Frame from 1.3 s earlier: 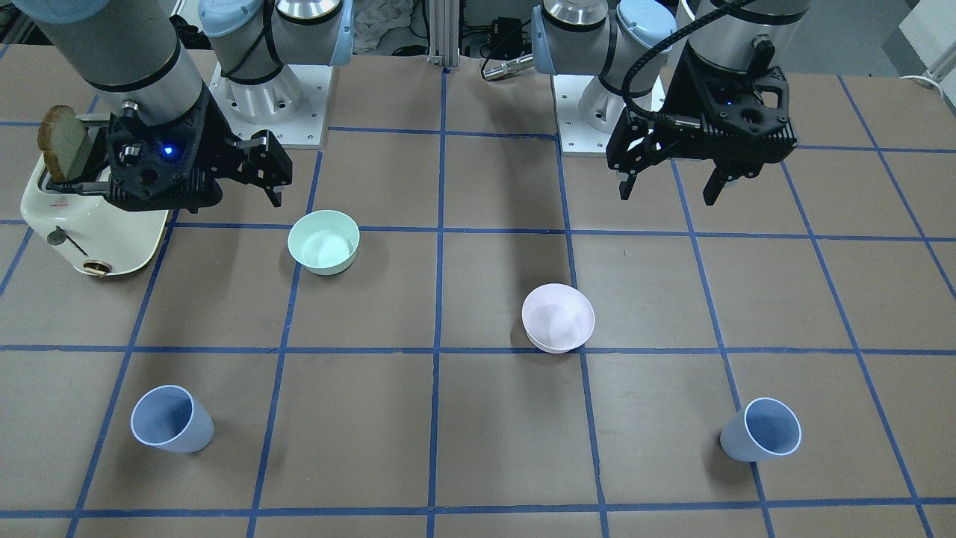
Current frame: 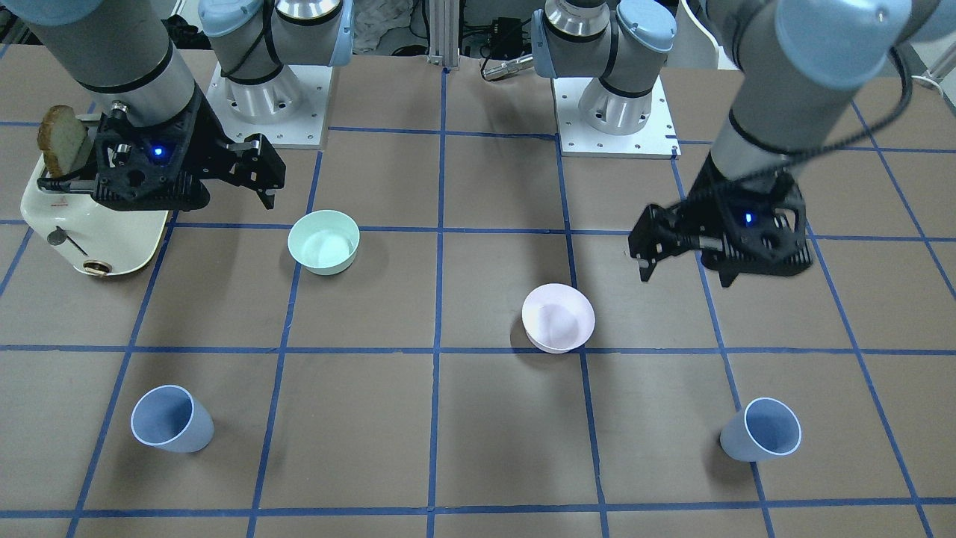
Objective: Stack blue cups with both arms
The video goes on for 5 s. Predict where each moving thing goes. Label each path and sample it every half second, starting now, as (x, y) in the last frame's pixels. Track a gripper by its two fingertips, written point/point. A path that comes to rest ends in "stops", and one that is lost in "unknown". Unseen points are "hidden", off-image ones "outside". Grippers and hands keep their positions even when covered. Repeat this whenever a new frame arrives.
blue cup: (172, 420) (172, 420) (172, 420) (172, 420) (172, 420) (174, 417) (187, 404) (199, 390) (263, 367) (350, 339) (426, 318)
blue cup: (760, 430) (760, 430) (748, 433) (709, 441) (619, 431) (466, 391) (451, 379) (436, 367) stops
robot's left gripper: (719, 286)/(646, 280) (763, 418)/(696, 412) (763, 430)/(709, 427) (728, 439)/(725, 439) (590, 442)/(587, 442) (427, 383)/(424, 383) (424, 365)/(406, 365) (477, 308)/(408, 309) (572, 162)/(501, 164) (681, 173)/(606, 168) (715, 180)/(639, 175)
robot's right gripper: (269, 206)/(194, 207) (219, 251)/(144, 248) (161, 372)/(91, 364) (156, 421)/(91, 416) (168, 418)/(107, 413) (165, 418)/(126, 414) (146, 409)/(143, 409) (153, 393)/(150, 393) (275, 355)/(272, 354) (381, 318)/(377, 318) (403, 307)/(400, 306)

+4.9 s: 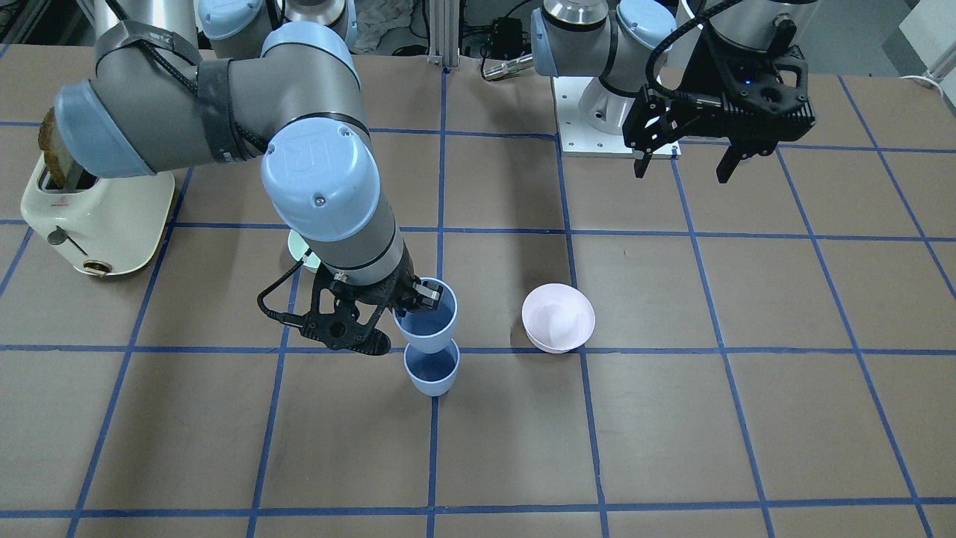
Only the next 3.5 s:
blue cup: (426, 315) (430, 335) (434, 354) stops
robot's right gripper: (401, 308)/(398, 307) (405, 310)/(402, 310) (411, 317)/(398, 314) (425, 325)/(365, 309) (341, 324)/(268, 318) (254, 268)/(176, 269) (249, 211)/(172, 212) (250, 205)/(172, 206)

